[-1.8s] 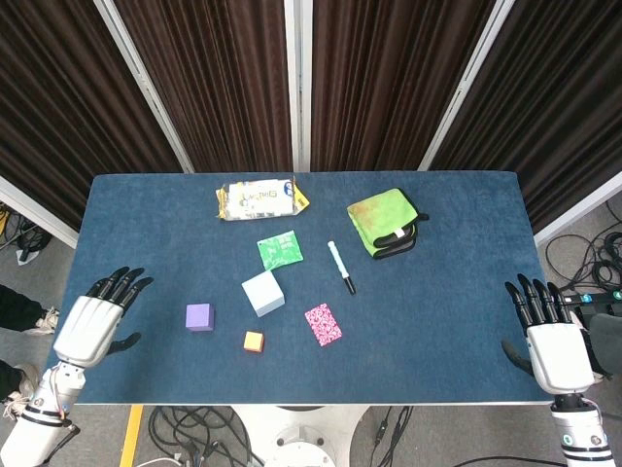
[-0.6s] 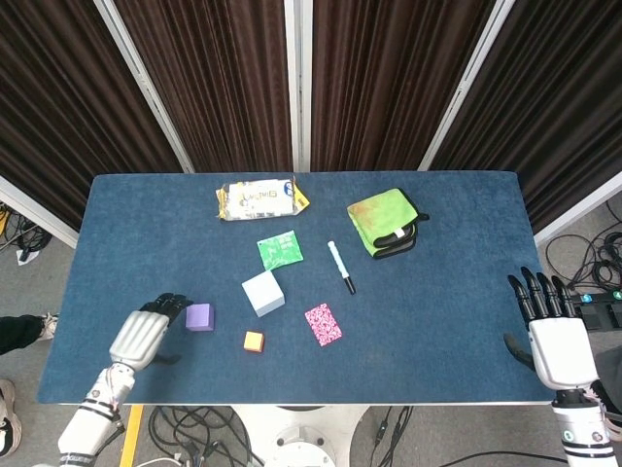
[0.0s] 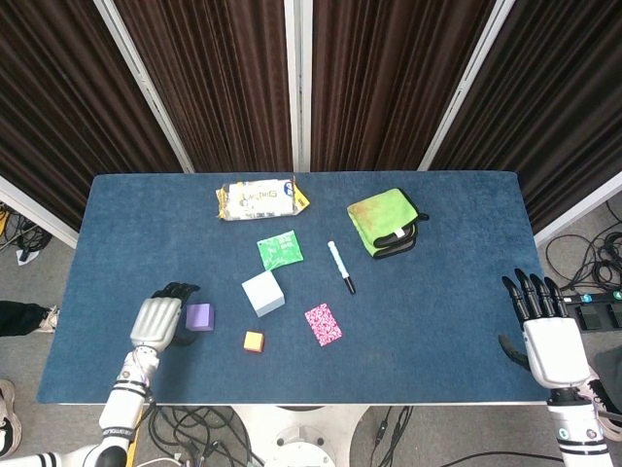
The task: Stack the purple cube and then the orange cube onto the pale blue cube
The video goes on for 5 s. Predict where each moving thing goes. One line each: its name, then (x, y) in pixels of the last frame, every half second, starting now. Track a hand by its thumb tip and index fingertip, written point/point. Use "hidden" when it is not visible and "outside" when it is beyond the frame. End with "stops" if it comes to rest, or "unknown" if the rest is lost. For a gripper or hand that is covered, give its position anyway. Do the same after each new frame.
purple cube: (200, 317) (200, 317) (204, 312) (214, 295) (226, 283) (248, 286) (254, 285) (260, 286) stops
left robot hand: (193, 339)/(200, 288) (191, 333)/(201, 291) (198, 328)/(204, 294) (210, 310)/(212, 276) (224, 298)/(223, 263) (247, 303)/(245, 268) (252, 302)/(251, 267) (259, 303)/(259, 269) stops
right robot hand: (501, 336)/(503, 277) (500, 337)/(502, 277) (501, 338)/(503, 279) (504, 335)/(509, 277) (508, 334)/(515, 274) (511, 334)/(520, 273) (516, 333)/(526, 272) stops

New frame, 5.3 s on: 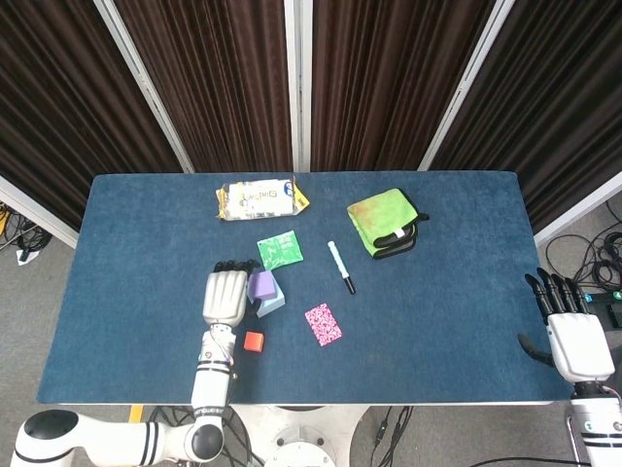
left robot hand: (259, 301)/(259, 266) (260, 306)/(259, 259) (224, 303)/(222, 248) (187, 322)/(189, 279) (188, 361)/(200, 332) (206, 376)/(216, 341) (224, 358)/(233, 332) (243, 357)/(253, 330) (249, 358)/(264, 330) (250, 357)/(265, 325) (251, 354)/(265, 324)
right robot hand: (519, 335)/(527, 275) (519, 335)/(526, 274) (519, 333)/(526, 273) (514, 336)/(519, 276) (515, 336)/(520, 276) (521, 336)/(529, 276) (528, 333)/(537, 274) (534, 331)/(546, 272) (541, 330)/(555, 269) stops

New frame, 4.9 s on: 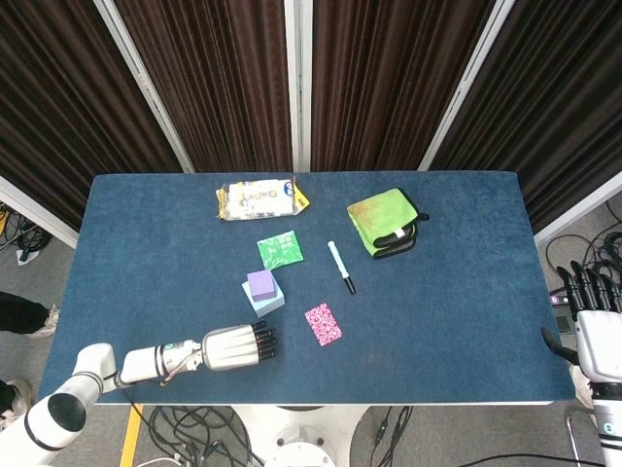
orange cube: (254, 341) hidden hidden (252, 341) (248, 341) (230, 332) (213, 298) (223, 278) hidden hidden hidden
left robot hand: (251, 355)/(266, 324) (250, 352)/(261, 324) (250, 351)/(259, 324) (249, 351)/(259, 323) (245, 350)/(256, 321) (228, 341)/(236, 309) (213, 307)/(217, 273) (224, 288)/(225, 253) (246, 281)/(248, 246) (238, 272)/(232, 235) (251, 279)/(244, 241)
right robot hand: (542, 328)/(558, 268) (542, 328)/(557, 268) (541, 328)/(555, 268) (541, 327)/(555, 268) (540, 327)/(554, 267) (535, 327)/(548, 267) (533, 327)/(545, 268) (533, 327)/(545, 268) (532, 329)/(543, 270) (529, 328)/(540, 268) (531, 327)/(545, 266)

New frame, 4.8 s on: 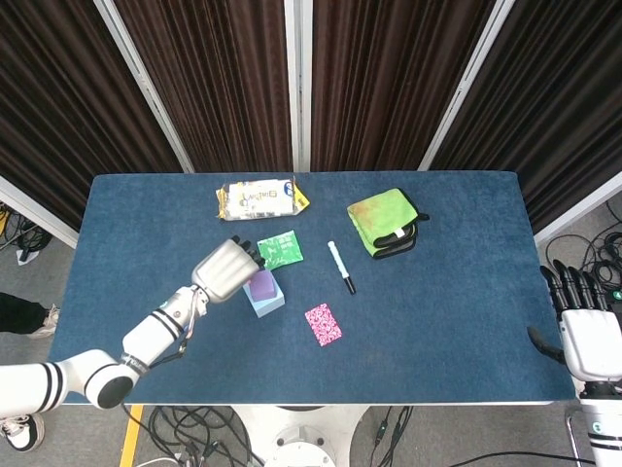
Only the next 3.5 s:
left robot hand: (247, 276)/(238, 239) (258, 283)/(254, 243) (263, 289)/(261, 250) (263, 287)/(261, 247) (264, 288)/(263, 248) (263, 290)/(263, 248) (236, 283)/(228, 239) (198, 271)/(180, 227)

